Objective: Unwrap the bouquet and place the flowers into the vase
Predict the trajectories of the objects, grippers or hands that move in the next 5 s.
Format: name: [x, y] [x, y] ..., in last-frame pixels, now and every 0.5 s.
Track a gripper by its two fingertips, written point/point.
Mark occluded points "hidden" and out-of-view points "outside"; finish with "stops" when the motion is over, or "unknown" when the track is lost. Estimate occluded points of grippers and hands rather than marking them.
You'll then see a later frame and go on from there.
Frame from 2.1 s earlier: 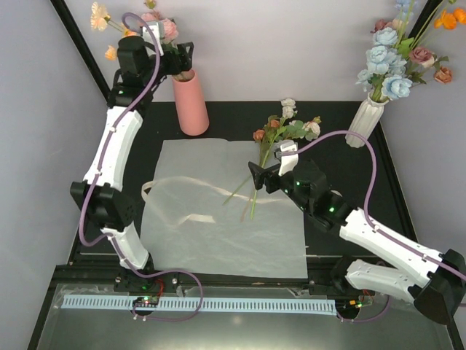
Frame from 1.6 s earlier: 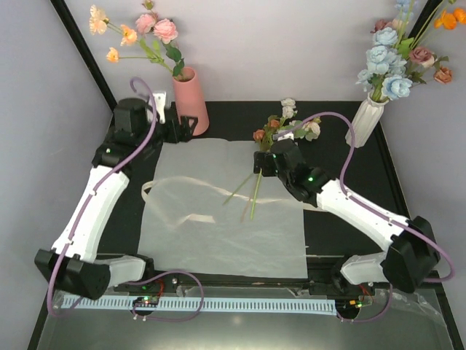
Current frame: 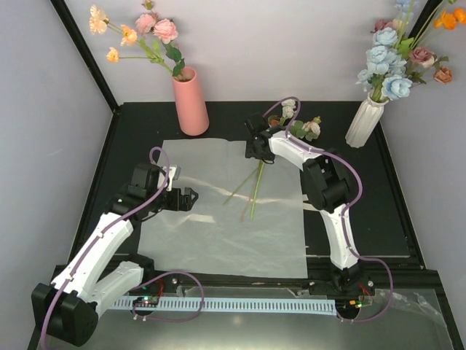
orange rose stem: [262, 156] [262, 157] [260, 157] [251, 151] [243, 144] [229, 150] [211, 164] [208, 167] [202, 157] [192, 126] [174, 64]
robot's left gripper: [174, 194]/[198, 196] [174, 194]/[198, 196] [174, 194]/[198, 196] [174, 195]/[197, 197] [163, 185]/[188, 185] [186, 160]/[200, 169] [211, 161]/[215, 173] [212, 165]/[213, 167] [212, 163]/[212, 164] [203, 131]/[203, 132] [188, 59]/[189, 59]
robot's right gripper: [251, 153]/[266, 155] [252, 158]/[262, 159] [256, 158]/[258, 159] [249, 143]/[249, 143] [244, 146]/[244, 146] [227, 159]/[227, 158] [213, 176]/[213, 175] [210, 178]/[210, 178] [209, 184]/[217, 167] [228, 180]/[248, 160] [234, 174]/[257, 157]

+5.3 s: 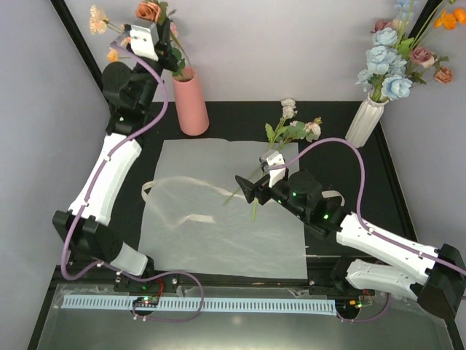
orange rose stem: [162, 23] [159, 6] [162, 25] [164, 35] [165, 42] [166, 51] [168, 56] stops
robot's left gripper: [167, 20]/[167, 20] outside [158, 12]/[159, 12] [165, 25]/[165, 25] [163, 45]/[171, 44] [146, 54]/[168, 48] [122, 73]/[147, 61] [137, 134]/[163, 130] [154, 182]/[177, 177] [161, 190]/[183, 185] [162, 191]/[184, 186]
robot's right gripper: [236, 177]/[259, 160] [237, 178]/[260, 161] [238, 177]/[261, 161] [238, 177]/[262, 161] [238, 177]/[261, 162] [237, 178]/[261, 162] [239, 174]/[264, 160] [248, 155]/[275, 152] [253, 155]/[276, 157] [257, 173]/[269, 174] [261, 175]/[266, 175]

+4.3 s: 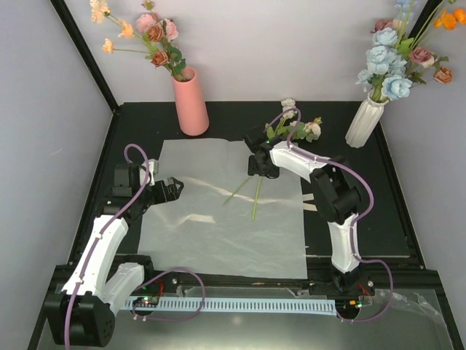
white flower with light green stem: [273, 149] [273, 149] [269, 148] [266, 134] [243, 123] [214, 115] [192, 120] [173, 129] [170, 129] [166, 117] [152, 78]
robot's left gripper: [161, 190]/[183, 185] [162, 191]/[184, 186] [162, 191]/[184, 186] [163, 191]/[185, 186] [166, 184]/[186, 177] [182, 168]/[193, 168] [193, 159]/[199, 163] [190, 151]/[194, 154] [186, 146]/[187, 147] [183, 141]/[184, 142] [167, 101]/[168, 101]
robot's right gripper: [255, 171]/[271, 172] [260, 175]/[266, 175] [263, 175]/[264, 175] [264, 163]/[265, 163] [256, 159]/[256, 159] [235, 165]/[236, 165] [222, 182]/[223, 181] [215, 191]/[215, 190] [212, 194]/[213, 193] [209, 195]/[218, 180] [212, 185]/[233, 166]

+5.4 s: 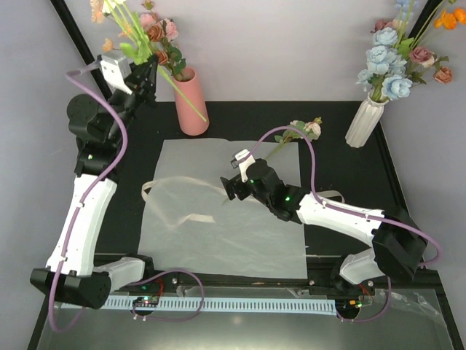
white flower with light green stem: [147, 50] [149, 19] [155, 10] [166, 21] [170, 29] [165, 34] [161, 36] stops
robot's left gripper: [153, 55]/[155, 56] [147, 9]/[149, 10] [153, 0]/[155, 0] [166, 17]/[167, 17] [181, 43]/[183, 44] [159, 41]/[187, 39] [131, 35]/[163, 27] [114, 81]/[146, 71] [146, 148]/[173, 145] [150, 183]/[176, 180] [154, 185]/[179, 183]
robot's right gripper: [222, 178]/[246, 163] [226, 177]/[250, 163] [227, 176]/[251, 161] [227, 175]/[252, 161] [227, 176]/[252, 162] [228, 177]/[252, 162] [228, 177]/[253, 163] [232, 172]/[258, 159] [256, 153]/[282, 156] [265, 154]/[287, 161] [266, 156]/[278, 160]

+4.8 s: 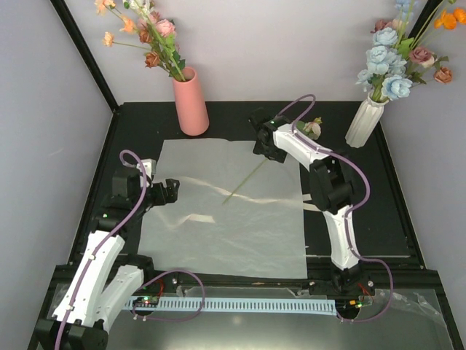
cream rose stem with dark leaves: [280, 152] [280, 152] [280, 152] [280, 151] [276, 150] [271, 149] [265, 138] [247, 121] [230, 117] [220, 117] [211, 122]
robot's left gripper: [153, 185]/[178, 182] [154, 185]/[179, 183] [154, 185]/[179, 183] [154, 185]/[179, 183] [154, 186]/[180, 183] [155, 186]/[180, 184] [155, 187]/[180, 184] [154, 186]/[180, 183] [165, 173]/[187, 176] [188, 163]/[201, 175] [207, 156]/[215, 170]
robot's right gripper: [264, 152]/[281, 158] [267, 160]/[276, 163] [267, 160]/[275, 163] [269, 161]/[272, 162] [269, 166]/[270, 166] [269, 169]/[271, 169] [264, 153]/[266, 153] [249, 143]/[250, 143] [235, 149]/[236, 148] [229, 159]/[230, 158] [222, 170]/[222, 168]

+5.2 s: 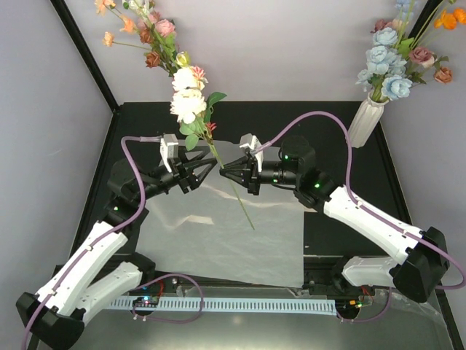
cream rose stem with dark leaves: [206, 125] [204, 128] [197, 115] [152, 49] [159, 11] [166, 9] [170, 18] [178, 27] [178, 32] [173, 36] [169, 38]
robot's left gripper: [209, 149]/[216, 160] [214, 146]/[214, 147] [209, 139]/[210, 140] [173, 75]/[175, 76] [162, 7]/[165, 7] [160, 7]/[162, 7] [172, 18]/[173, 19] [184, 40]/[186, 40] [180, 45]/[186, 46] [169, 42]/[193, 43] [140, 17]/[172, 13]
robot's right gripper: [221, 172]/[221, 170] [220, 173]/[220, 172] [217, 183]/[227, 158] [224, 163]/[244, 142] [226, 161]/[247, 142] stops

